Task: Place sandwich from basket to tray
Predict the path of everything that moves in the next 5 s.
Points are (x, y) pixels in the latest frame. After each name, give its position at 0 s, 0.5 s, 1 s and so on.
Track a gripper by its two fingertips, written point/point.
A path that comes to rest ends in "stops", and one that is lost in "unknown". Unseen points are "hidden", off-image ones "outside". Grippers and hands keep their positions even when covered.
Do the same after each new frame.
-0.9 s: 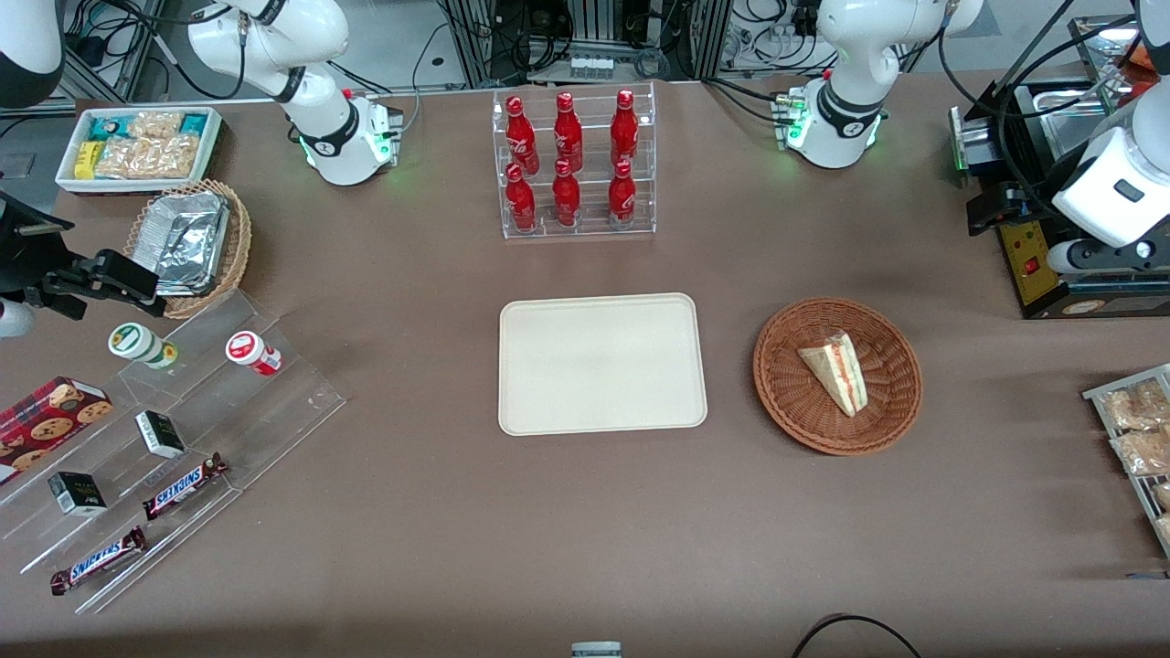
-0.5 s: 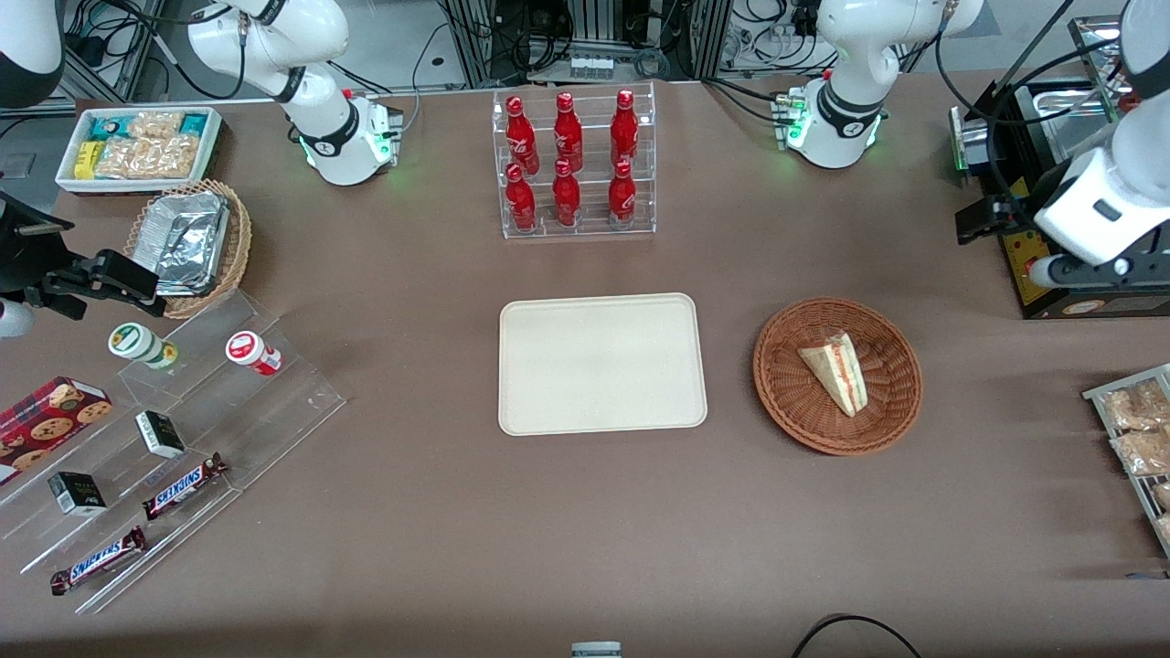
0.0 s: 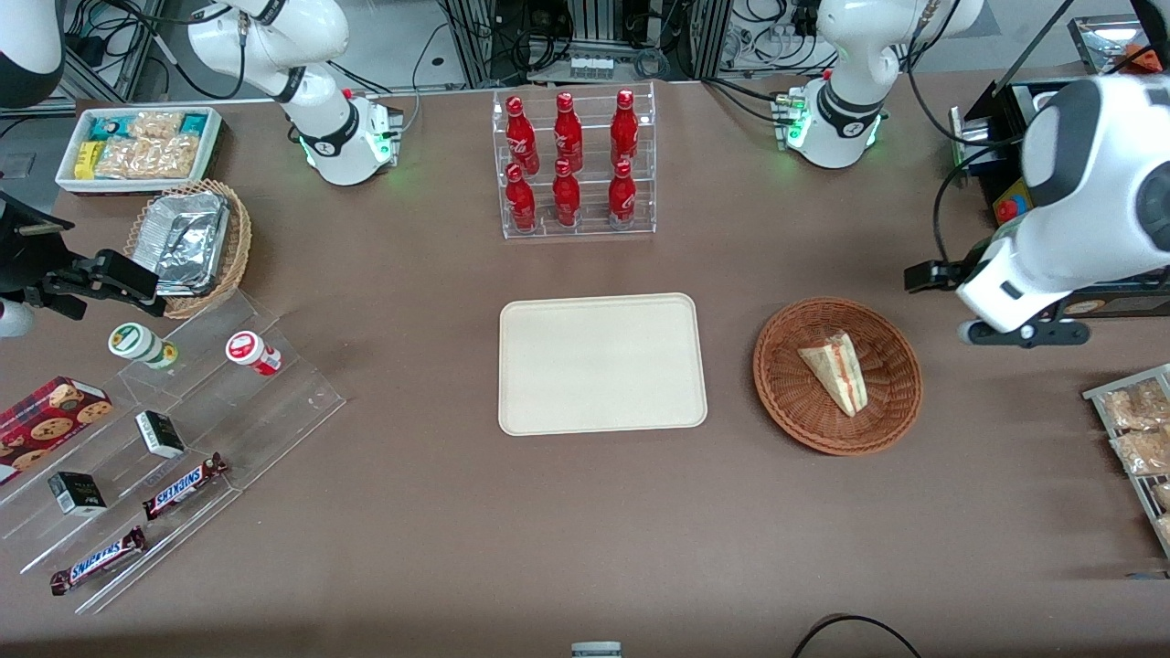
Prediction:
wrapped triangular sandwich: (835, 371) (835, 371) (835, 371) (835, 371) (836, 371) (841, 369) (846, 367) (779, 371) (695, 375) (631, 377) (605, 375)
gripper: (915, 286)/(980, 285) (875, 322)/(932, 323) (838, 338)/(889, 325) (817, 355)/(858, 330) (815, 361)/(855, 335) (812, 366)/(845, 344) (836, 349)/(849, 341) (785, 340)/(793, 336) (686, 350)/(694, 348) (613, 353)/(621, 351) (592, 351)/(600, 349)

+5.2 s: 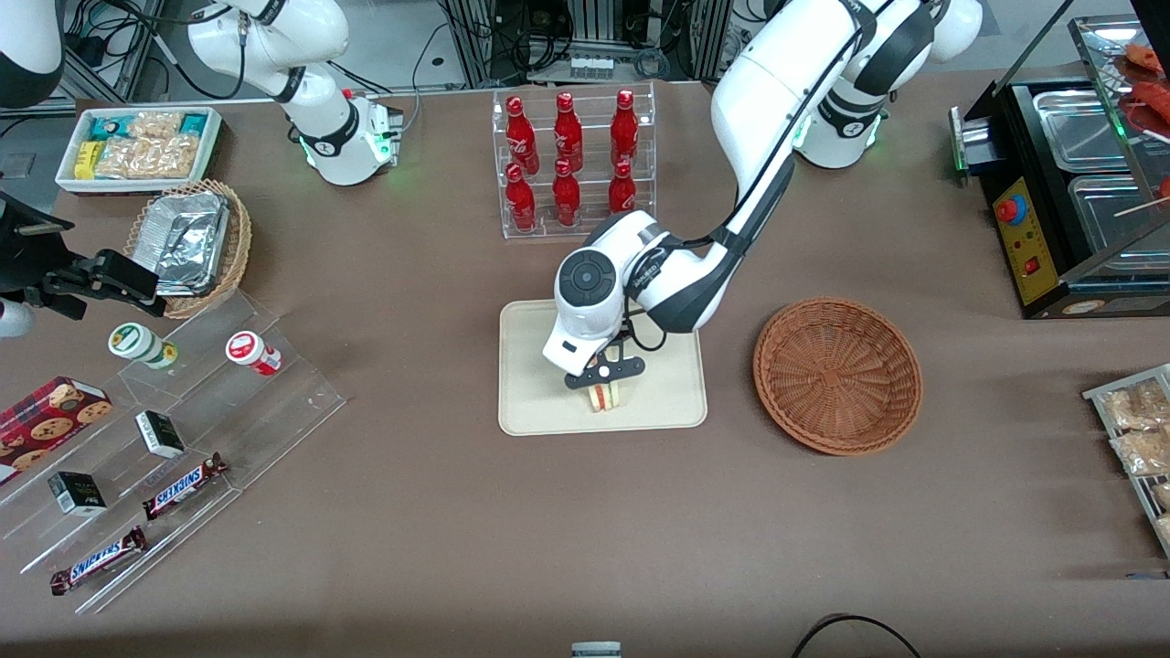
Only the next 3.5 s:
gripper: (592, 350)/(600, 348) (577, 352)/(605, 345) (573, 339)/(624, 325) (637, 335)/(694, 326) (749, 342)/(810, 340) (843, 315)/(909, 317) (934, 266)/(1007, 268) unknown

